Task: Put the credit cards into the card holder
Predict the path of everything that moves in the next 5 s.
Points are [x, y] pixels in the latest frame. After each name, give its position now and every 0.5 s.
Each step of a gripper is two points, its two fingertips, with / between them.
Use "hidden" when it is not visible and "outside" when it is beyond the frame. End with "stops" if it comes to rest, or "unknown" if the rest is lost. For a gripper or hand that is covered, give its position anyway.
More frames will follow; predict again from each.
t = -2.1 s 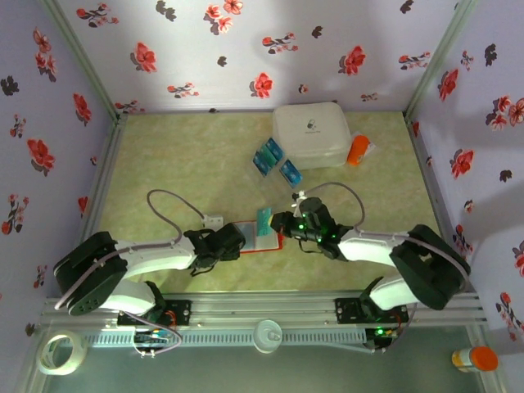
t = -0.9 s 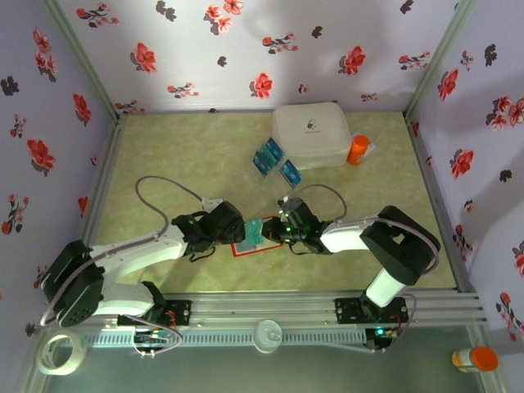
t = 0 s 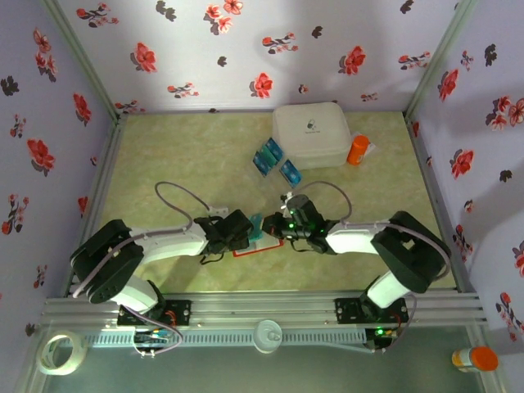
robot's left gripper: [212, 242]/[240, 237] [212, 242]/[240, 237] [211, 243]/[239, 238] [211, 244]/[239, 239] [211, 244]/[239, 239] [211, 244]/[239, 239] [211, 244]/[239, 239] [211, 244]/[239, 239] [211, 244]/[239, 239] [209, 243]/[237, 239] [201, 244]/[228, 237]
robot's right gripper: [262, 225]/[262, 225] [270, 218]/[271, 219] [268, 221]/[268, 221] [265, 223]/[266, 223] [265, 226]/[266, 226] [265, 227]/[265, 227] [264, 227]/[264, 228] [264, 233]/[265, 233] stops

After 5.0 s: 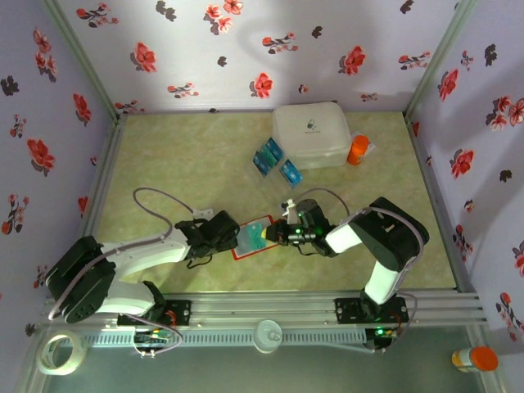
teal credit card: [255, 237] [255, 237] [255, 238] [253, 241] [252, 241] [249, 242] [245, 242] stops
robot's right gripper: [263, 236]/[263, 236] [263, 236]/[263, 236] [263, 236]/[263, 236] [255, 238]/[261, 239] [267, 234]/[269, 234] [259, 240]/[261, 240] [250, 245]/[251, 245] [255, 234]/[256, 234] [253, 231]/[253, 231] [251, 235]/[251, 235] [247, 235]/[248, 235]

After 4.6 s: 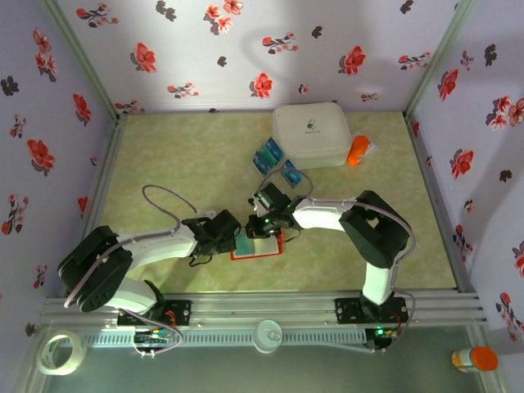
robot's left gripper: [200, 246]/[227, 241] [200, 243]/[227, 238] [199, 242]/[225, 236] [199, 246]/[226, 239] [199, 246]/[226, 240] [199, 246]/[226, 240] [200, 242]/[228, 235] [202, 224]/[231, 218] [208, 223]/[237, 219] [213, 224]/[242, 220] [217, 220]/[245, 216]
robot's right gripper: [248, 235]/[249, 235] [248, 233]/[248, 233] [256, 239]/[256, 239] [255, 241]/[256, 241] [256, 242]/[256, 242] [251, 244]/[252, 244] [254, 231]/[264, 229] [279, 238]/[294, 237] [288, 228]/[289, 228] [284, 219]/[293, 221] [280, 237]/[291, 238]

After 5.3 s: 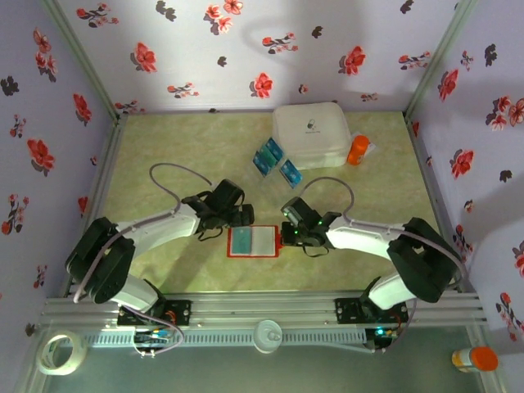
teal credit card: [241, 241] [242, 240] [243, 239] [243, 239] [243, 239] [243, 239] [244, 238] [247, 237] [248, 236] [248, 236] [254, 235]
red card holder: [253, 242] [254, 240] [255, 239] [255, 238] [255, 238] [255, 238] [256, 238] [257, 237] [259, 237] [260, 237] [264, 236]
robot's left gripper: [219, 218]/[247, 215] [223, 218]/[250, 215] [223, 220]/[250, 215] [224, 219]/[251, 215] [227, 222]/[253, 217] [230, 225]/[255, 219] [233, 224]/[258, 218] [245, 221]/[266, 211] stops
robot's right gripper: [286, 236]/[287, 236] [285, 228]/[289, 229] [278, 234]/[279, 234] [273, 238]/[274, 239] [272, 238]/[273, 238] [272, 238]/[272, 238] [272, 238]/[272, 238] [272, 237]/[272, 237] [276, 228]/[276, 228] [283, 229]/[290, 229] [285, 226]/[285, 227]

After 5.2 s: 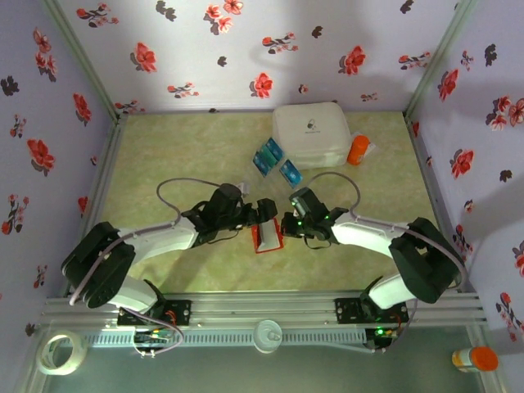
robot's left gripper: [255, 218]/[276, 210] [264, 221]/[284, 212] [263, 225]/[287, 218] [257, 225]/[282, 218] [242, 203]/[265, 192] [204, 201]/[225, 186] [208, 211]/[231, 199] [222, 227]/[249, 225] [227, 234]/[255, 234] stops
robot's right gripper: [284, 227]/[284, 227] [291, 223]/[296, 225] [308, 226]/[313, 227] [307, 228]/[312, 230] [273, 228]/[278, 228] [240, 230]/[243, 230] [264, 235]/[266, 235] [266, 235]/[268, 235] [269, 234]/[270, 234] [277, 225]/[279, 225] [285, 226]/[293, 227]

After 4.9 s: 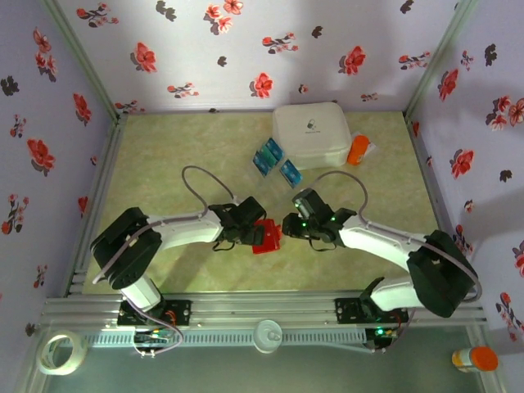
robot's right gripper: [286, 227]/[294, 228] [280, 224]/[287, 225] [281, 225]/[283, 225] [278, 226]/[278, 226] [272, 226]/[272, 226] [269, 228]/[270, 228] stops

